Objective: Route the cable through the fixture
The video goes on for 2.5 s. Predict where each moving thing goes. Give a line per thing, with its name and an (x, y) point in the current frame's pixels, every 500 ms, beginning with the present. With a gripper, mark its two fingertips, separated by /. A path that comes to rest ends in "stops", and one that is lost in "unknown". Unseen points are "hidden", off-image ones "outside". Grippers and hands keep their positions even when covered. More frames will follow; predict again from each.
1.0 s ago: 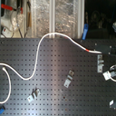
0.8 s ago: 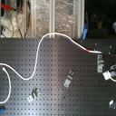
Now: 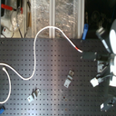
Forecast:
robot's right gripper: (102, 61)/(102, 59) (96, 63)/(96, 62) (95, 64)/(95, 63) (95, 65)/(95, 64) (95, 67)/(94, 66) (92, 67)/(91, 66)

